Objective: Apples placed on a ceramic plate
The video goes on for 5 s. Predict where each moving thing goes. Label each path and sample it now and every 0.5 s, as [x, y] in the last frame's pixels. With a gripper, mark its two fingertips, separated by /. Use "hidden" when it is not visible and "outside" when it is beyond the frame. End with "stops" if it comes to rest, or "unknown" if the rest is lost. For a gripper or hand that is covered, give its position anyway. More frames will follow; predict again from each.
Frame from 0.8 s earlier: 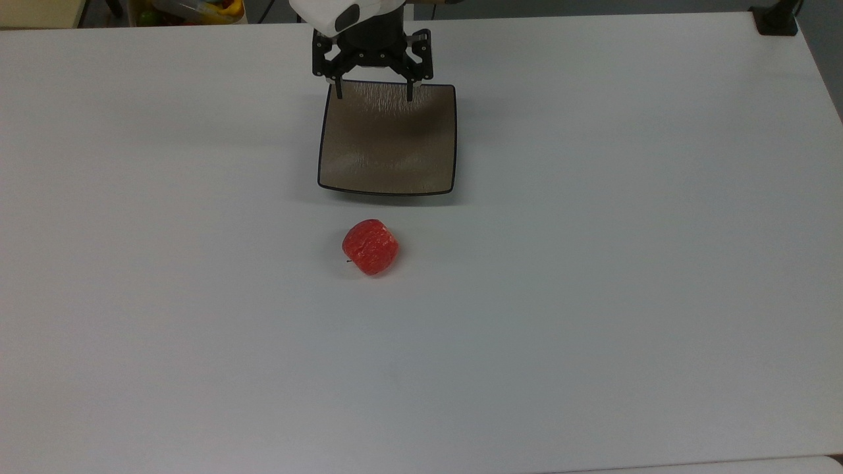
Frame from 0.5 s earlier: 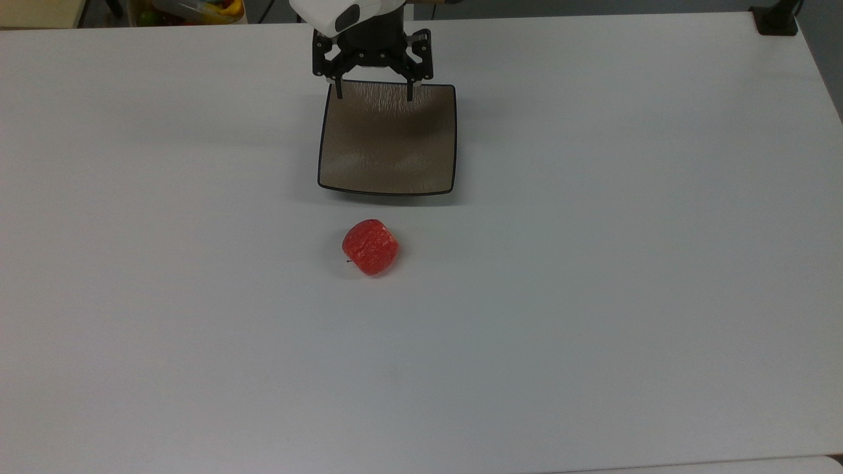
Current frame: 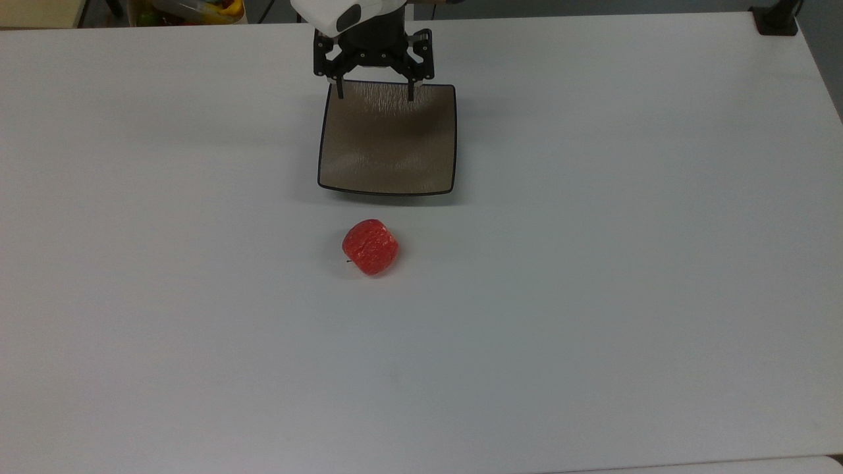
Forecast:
red apple: [370, 246] [370, 246] [370, 246] [370, 246] [370, 246] [370, 246] [370, 246] [369, 245] [366, 246] [362, 242] [369, 200]
black two-finger gripper: [341, 99]/[411, 101] [340, 105]/[407, 115] [340, 121]/[402, 139] [346, 167]/[392, 203] [353, 198]/[386, 238] [352, 212]/[384, 254] [352, 219]/[381, 261] [353, 224]/[381, 263] [355, 229]/[377, 262] [350, 223]/[374, 257] [353, 181]/[384, 212]

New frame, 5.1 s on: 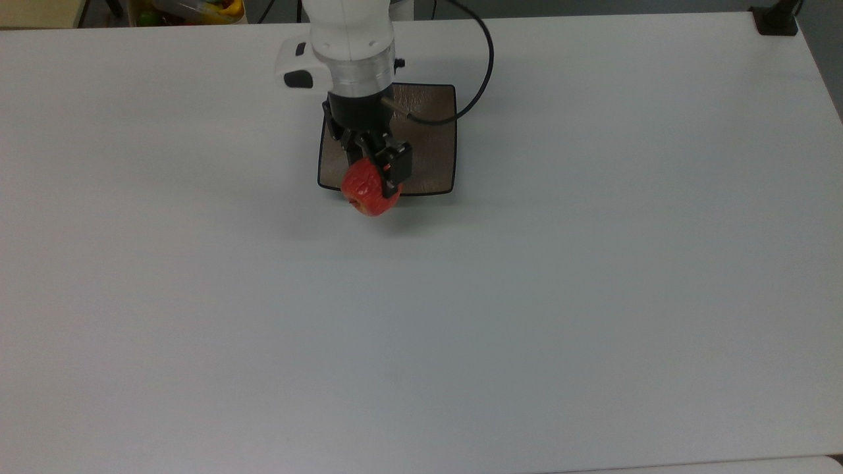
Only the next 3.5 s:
red apple: [371, 186] [387, 159] [390, 154] [375, 149] [387, 125] [383, 136] [384, 145] [386, 125]
black two-finger gripper: [354, 167]/[389, 196] [367, 142]/[404, 169] [364, 136]/[414, 169] [364, 136]/[414, 168] [362, 135]/[417, 164] [360, 122]/[427, 126] [351, 105]/[420, 105] [325, 88]/[396, 92]

